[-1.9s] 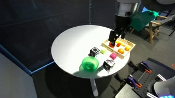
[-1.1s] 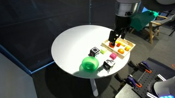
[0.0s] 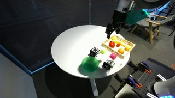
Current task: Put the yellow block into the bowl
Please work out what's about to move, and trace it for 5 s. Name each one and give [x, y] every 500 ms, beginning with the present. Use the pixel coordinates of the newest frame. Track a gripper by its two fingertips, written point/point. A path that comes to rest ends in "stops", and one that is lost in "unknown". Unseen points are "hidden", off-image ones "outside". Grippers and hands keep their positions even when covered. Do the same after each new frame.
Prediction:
gripper: [117, 34]/[109, 38] [111, 35]/[104, 39] [109, 38]/[103, 42] [109, 39]/[103, 42] [108, 39]/[102, 43] [109, 41]/[103, 44] [115, 41]/[108, 43] [120, 41]/[113, 43] [121, 43]/[113, 45] [121, 44]/[114, 46] [124, 43]/[116, 45]

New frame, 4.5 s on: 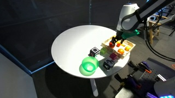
gripper: [121, 44]/[114, 46] [124, 43]/[116, 45] [121, 46]/[114, 48] [116, 46]/[110, 50] [111, 46]/[106, 49] [108, 46]/[103, 49] [107, 46]/[103, 50] [107, 46]/[102, 50] [107, 47]/[102, 50] [105, 48]/[103, 51] [105, 48]/[103, 50]

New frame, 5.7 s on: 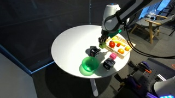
yellow block: [103, 45] [100, 48] [97, 51] [95, 54] [94, 57] [94, 59] [91, 64] [90, 66] stops
gripper: [104, 43]/[101, 45] [100, 44]/[97, 47] [98, 49]/[95, 52] [97, 51]/[94, 54] [96, 54]/[94, 57] [95, 56]/[93, 59] [96, 55]/[92, 61] [97, 54]/[93, 60] [101, 49]/[96, 54] [104, 44]/[98, 48] [107, 39]/[99, 43]

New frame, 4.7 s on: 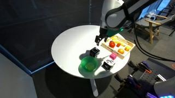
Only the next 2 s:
gripper: [105, 42]/[98, 45] [109, 38]/[101, 41] [112, 35]/[104, 39] [115, 34]/[107, 38] [117, 33]/[109, 37]

